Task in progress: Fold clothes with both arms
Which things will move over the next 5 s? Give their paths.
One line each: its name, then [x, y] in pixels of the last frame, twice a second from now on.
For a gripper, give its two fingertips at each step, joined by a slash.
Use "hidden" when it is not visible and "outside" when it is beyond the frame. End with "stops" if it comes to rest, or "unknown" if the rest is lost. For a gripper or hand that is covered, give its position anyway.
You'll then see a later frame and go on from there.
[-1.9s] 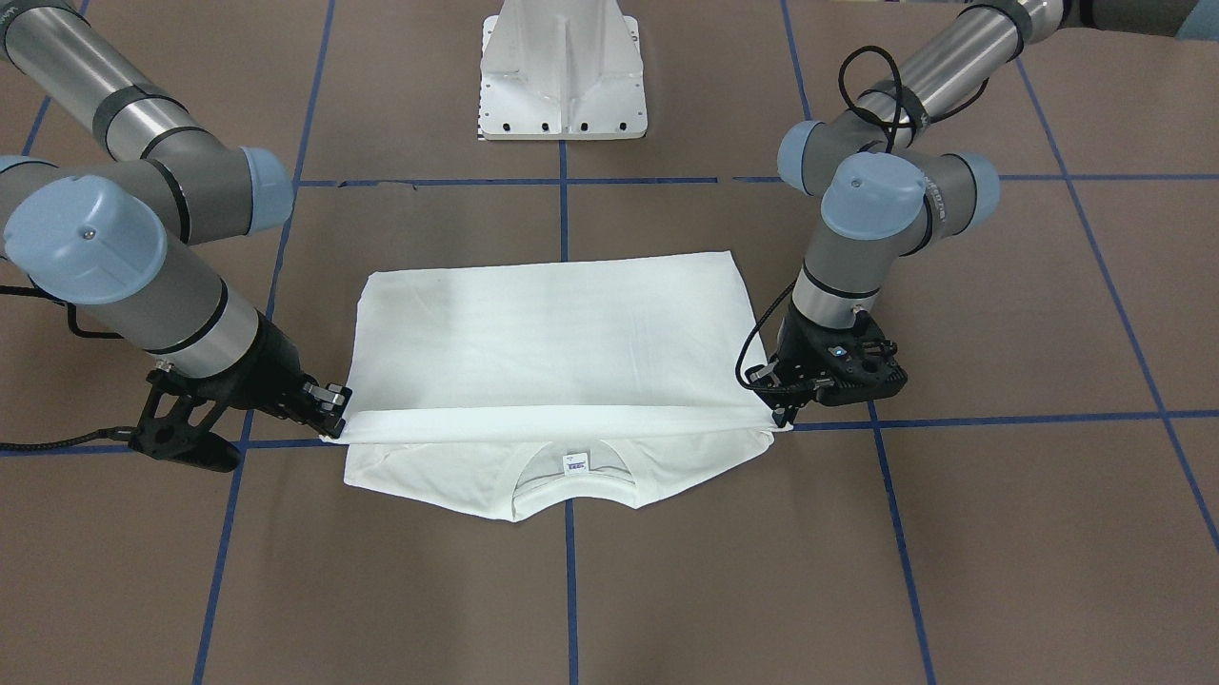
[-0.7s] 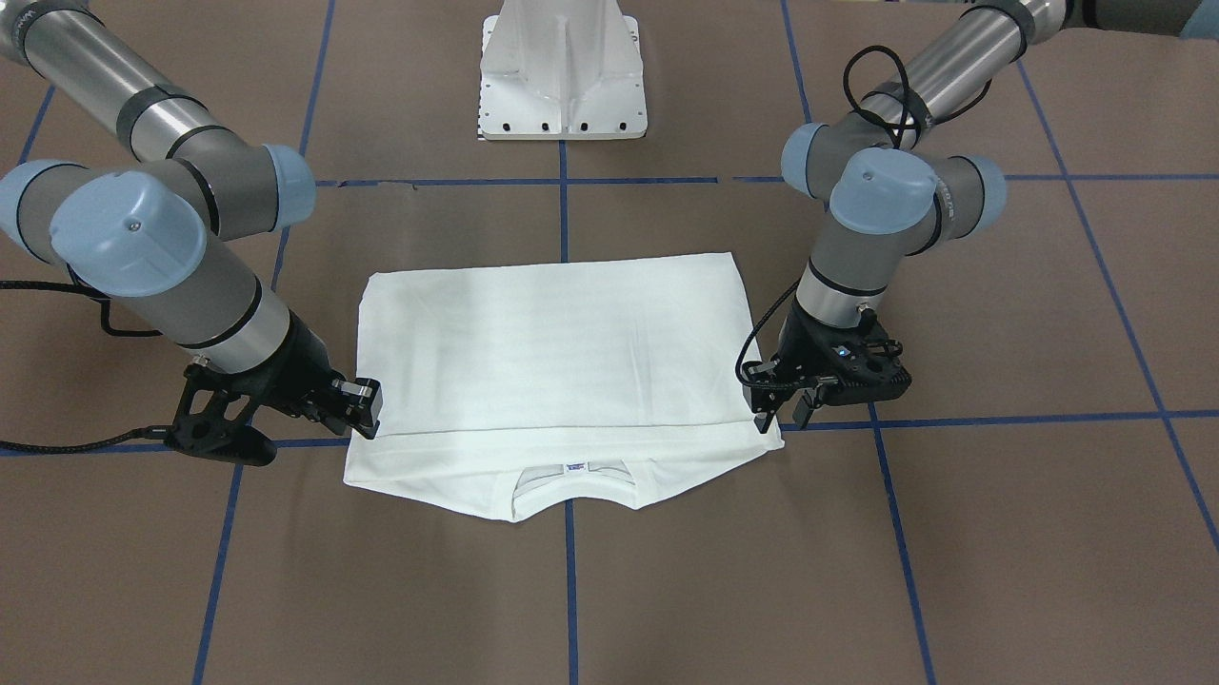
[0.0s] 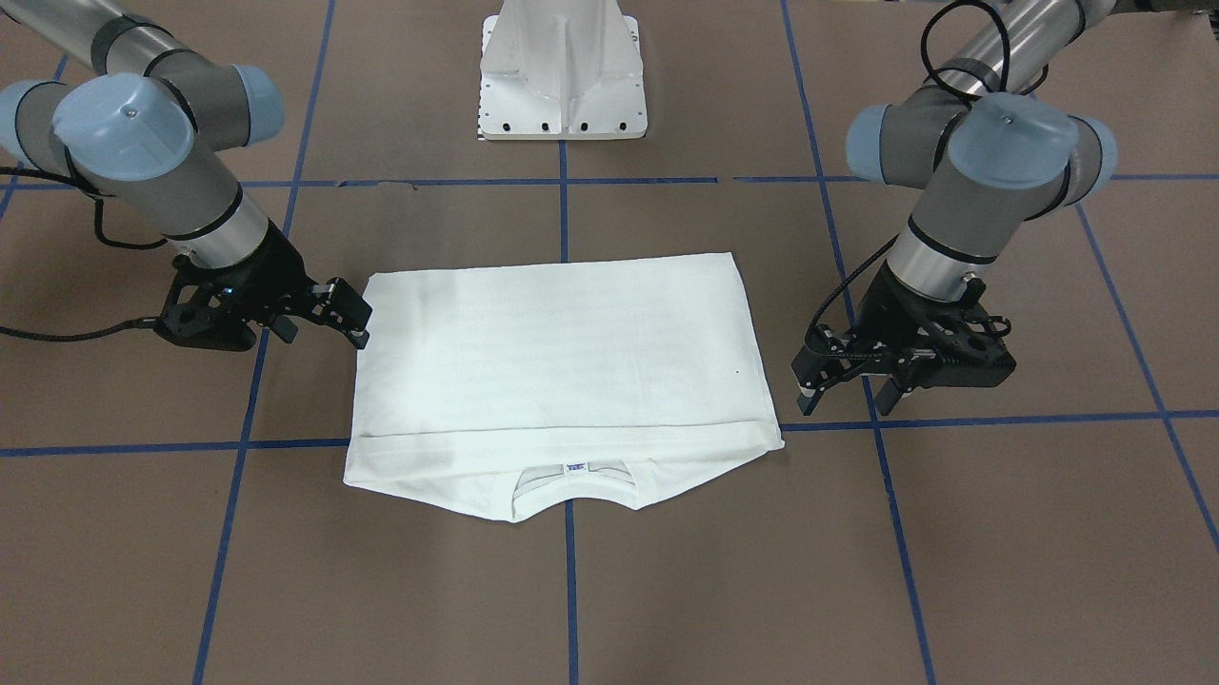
white T-shirt: [560, 381] [560, 381] [560, 380] [558, 379] [548, 371] [499, 324] [450, 278] [409, 240] stops
robot's left gripper: [875, 412]/[804, 412] [871, 399]/[798, 395] [868, 398]/[796, 394] [870, 400]/[798, 396] [871, 401]/[799, 398] [872, 402]/[801, 399] [872, 401]/[801, 399] [871, 401]/[800, 398] [858, 396]/[787, 391] [745, 320]/[682, 318] [664, 239]/[608, 246]
robot's right gripper: [363, 348]/[296, 343] [398, 303]/[336, 296] [411, 294]/[355, 288] [400, 295]/[371, 292] [373, 291]/[371, 291] [329, 258]/[328, 257] [307, 168]/[306, 168] [328, 85]/[326, 85] [373, 87]/[328, 86] [359, 176]/[299, 173] [337, 237]/[275, 232]

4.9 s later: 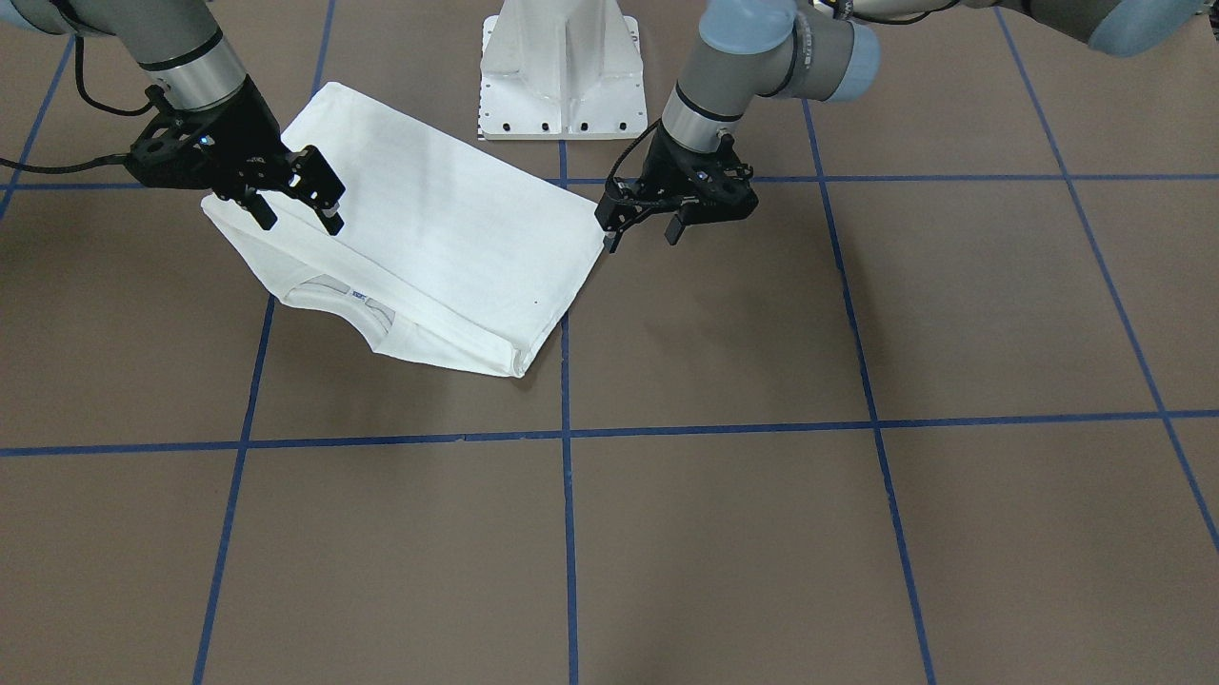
white T-shirt: [409, 238] [409, 238] [409, 238] [409, 238] [409, 238] [421, 244] [440, 253] [459, 263] [491, 297] [531, 347] [551, 381]
robot's left gripper: [670, 248]/[613, 253] [640, 209]/[589, 220] [624, 211]/[576, 223] [620, 222]/[583, 232] [621, 224]/[586, 234] [613, 224]/[586, 231] [604, 228]/[603, 229] [627, 259]/[626, 259] [687, 325]/[686, 326] [709, 416]/[708, 416] [703, 529]/[702, 529]

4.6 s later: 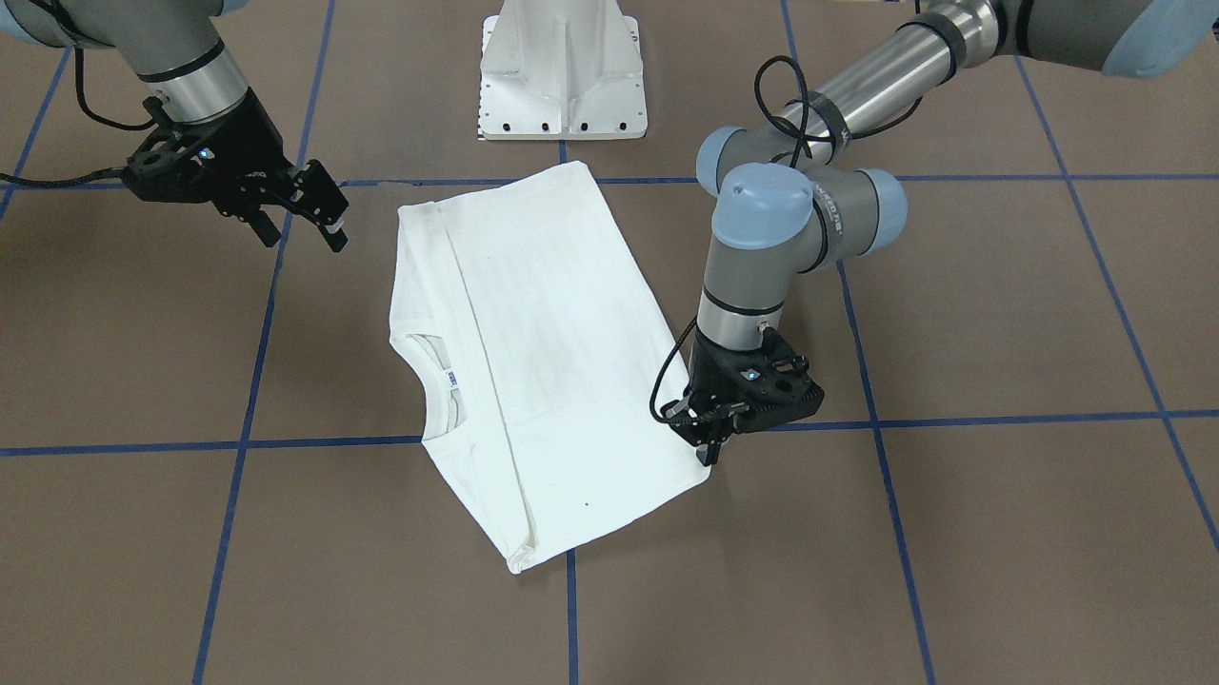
white T-shirt: [543, 362] [554, 389] [565, 417] stops
robot's left gripper: [706, 451]/[706, 451] [698, 549]/[697, 549] [697, 577]/[684, 579] [763, 582]/[688, 584] [801, 501]/[728, 493] [816, 467]/[741, 455] stops
robot's right gripper: [340, 250]/[278, 245] [340, 249]/[278, 245] [340, 254]/[278, 249] [381, 278]/[316, 269] [448, 259]/[377, 257] [508, 250]/[443, 253] [512, 244]/[449, 247] [505, 244]/[443, 246] stops

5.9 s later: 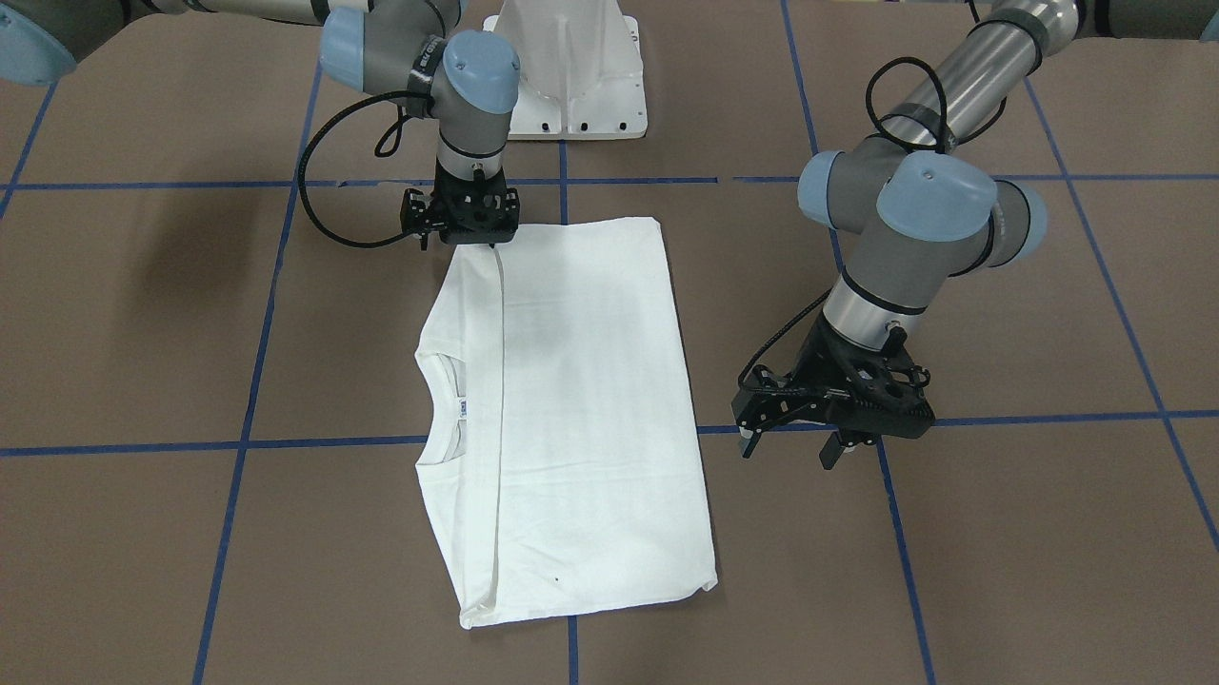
robot's right gripper: [486, 245]/[425, 248] [452, 244]/[389, 246] [436, 241]/[372, 242] [460, 239]/[395, 243] [491, 279]/[425, 285] [505, 305]/[440, 311] [496, 306]/[431, 312] [480, 311]/[415, 316] [433, 311]/[365, 317] [435, 304]/[365, 312] [493, 325]/[426, 333]

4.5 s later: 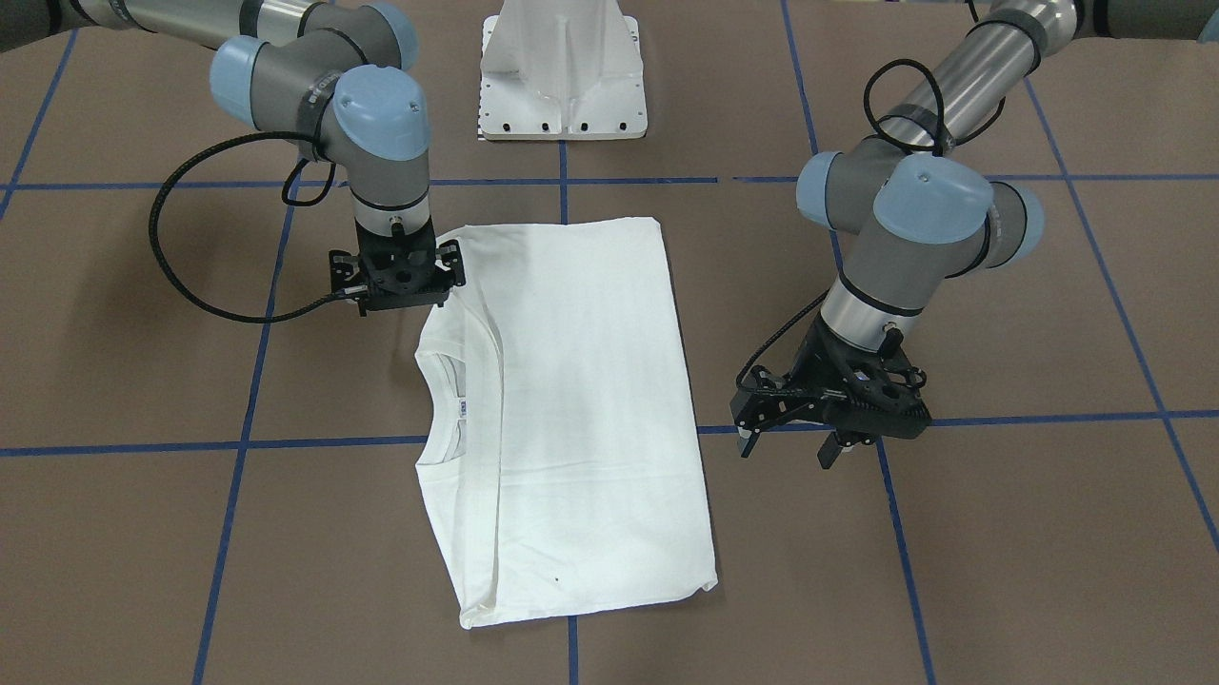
robot's left gripper: [818, 463]/[744, 452] [821, 464]/[747, 452] [822, 464]/[748, 453] [821, 464]/[748, 454] [821, 465]/[747, 454] [821, 464]/[747, 454] [819, 464]/[745, 454] [818, 464]/[745, 454] [807, 452]/[735, 440] [777, 340]/[716, 332] [732, 250]/[682, 250]
robot's right gripper: [436, 304]/[366, 312] [494, 325]/[426, 333] [494, 331]/[428, 339] [496, 330]/[430, 338] [489, 331]/[424, 339] [480, 332]/[415, 340] [455, 332]/[388, 339] [414, 323]/[345, 330] [426, 293]/[353, 303] [429, 255]/[354, 261] [435, 244]/[361, 247]

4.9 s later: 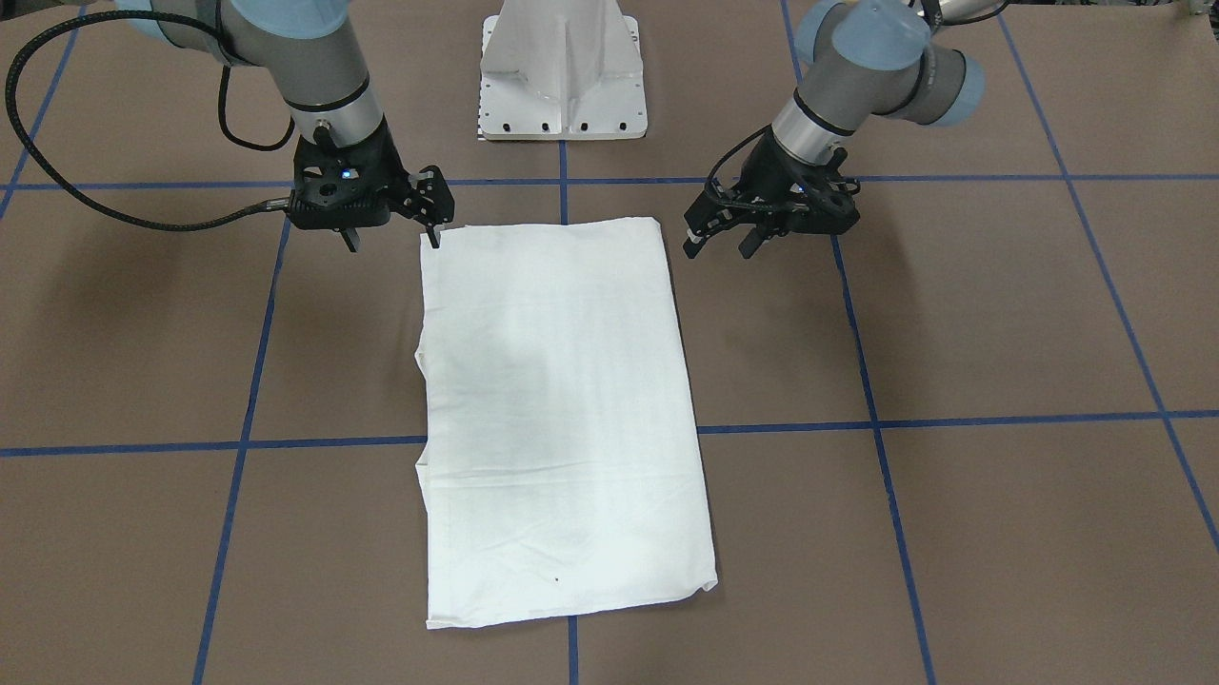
robot's left gripper: [742, 258]/[690, 256] [695, 216]/[647, 221] [678, 210]/[630, 215] [664, 216]/[617, 224] [660, 222]/[622, 229] [651, 225]/[628, 230] [655, 231]/[631, 235] [653, 232]/[634, 236] [644, 234]/[643, 235] stops
robot's right gripper: [434, 245]/[359, 249] [440, 239]/[366, 243] [445, 237]/[371, 241] [446, 237]/[373, 241] [448, 236]/[374, 241] [447, 236]/[374, 241] [446, 238]/[372, 242] [445, 238]/[372, 242] [453, 234]/[381, 235] [479, 223]/[415, 210] [489, 238]/[435, 211]

